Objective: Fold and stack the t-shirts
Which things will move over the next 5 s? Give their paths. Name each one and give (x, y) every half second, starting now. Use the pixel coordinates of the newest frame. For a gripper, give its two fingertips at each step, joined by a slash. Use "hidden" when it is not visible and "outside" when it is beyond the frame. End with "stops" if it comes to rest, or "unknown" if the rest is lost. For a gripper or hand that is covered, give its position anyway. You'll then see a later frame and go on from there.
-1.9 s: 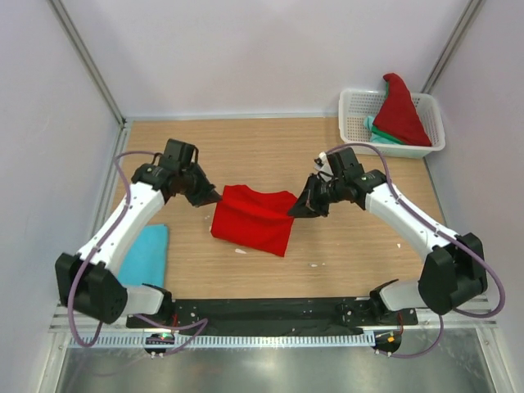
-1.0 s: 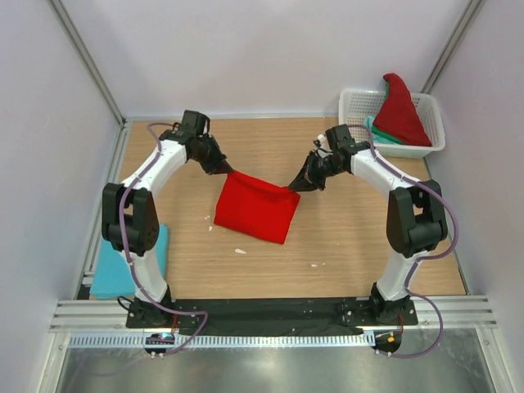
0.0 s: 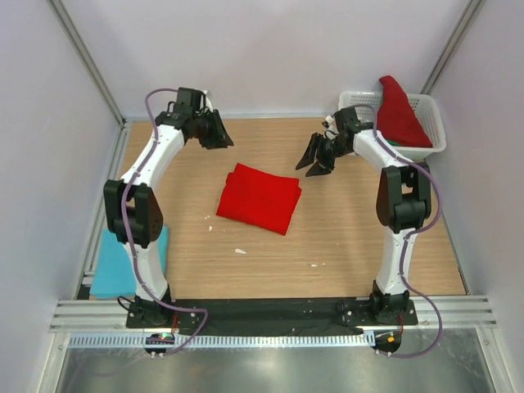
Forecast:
bright red t-shirt: (259, 199) (259, 199) (259, 202) (257, 204) (255, 205) (259, 207) (256, 208) (263, 206) (276, 202) stops
robot's left gripper: (229, 146)/(233, 144) (235, 195)/(236, 194) (228, 199)/(232, 197) (231, 226)/(233, 225) (231, 214)/(234, 211) (233, 230)/(236, 229) (228, 214)/(232, 212) (205, 206)/(211, 204) (204, 223)/(209, 220) (220, 231)/(226, 226) (225, 226)/(230, 220)
robot's right gripper: (296, 169)/(305, 175) (278, 189)/(281, 191) (279, 192)/(285, 194) (260, 230)/(263, 231) (275, 225)/(279, 226) (290, 235)/(295, 238) (279, 225)/(286, 226) (291, 221)/(297, 223) (287, 206)/(300, 205) (285, 234)/(304, 231) (279, 235)/(294, 250)

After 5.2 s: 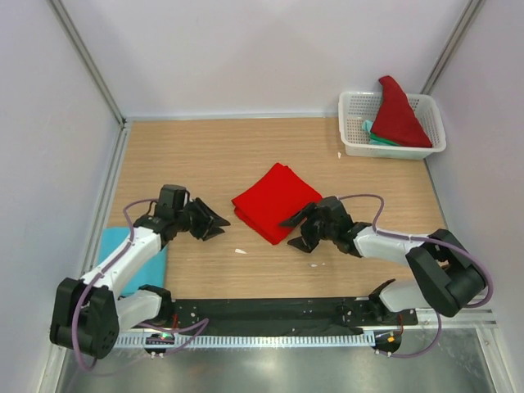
bright red t-shirt: (277, 202) (277, 202) (276, 201) (273, 197) (271, 193) (269, 191) (269, 192) (245, 199) (195, 204) (152, 214) (133, 206)
robot's left gripper: (224, 229)/(228, 223) (224, 227)/(228, 219) (224, 231)/(231, 213) (231, 227)/(238, 204) (237, 223)/(241, 200) (240, 216)/(242, 195) (243, 202)/(243, 198) (223, 189)/(223, 189) (165, 190)/(165, 190) (119, 202)/(119, 201) (113, 185)/(114, 185)
robot's right gripper: (279, 225)/(288, 241) (278, 228)/(284, 244) (275, 232)/(275, 233) (269, 224)/(270, 225) (266, 215)/(267, 216) (266, 209)/(266, 210) (267, 207)/(268, 209) (283, 198)/(297, 208) (290, 210)/(306, 217) (291, 213)/(308, 220) (292, 214)/(309, 221)

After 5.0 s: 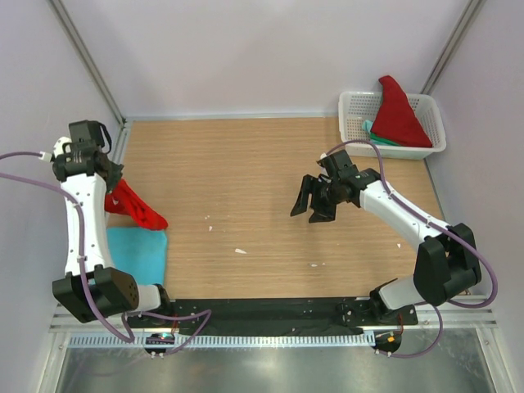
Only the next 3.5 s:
bright red t-shirt: (132, 205) (129, 199) (133, 207) (136, 220) (138, 231) (135, 241) (127, 253) (127, 253)
robot's left gripper: (113, 184)/(114, 183) (111, 176)/(112, 175) (113, 192)/(114, 191) (111, 211)/(112, 210) (108, 226)/(109, 226) (98, 249)/(104, 241) (120, 204)/(142, 178) (237, 215)/(263, 206)
robot's right gripper: (292, 214)/(309, 220) (293, 215)/(309, 221) (292, 216)/(309, 222) (293, 218)/(310, 224) (294, 223)/(311, 228) (295, 227)/(312, 233) (296, 228)/(314, 233) (301, 236)/(322, 247)

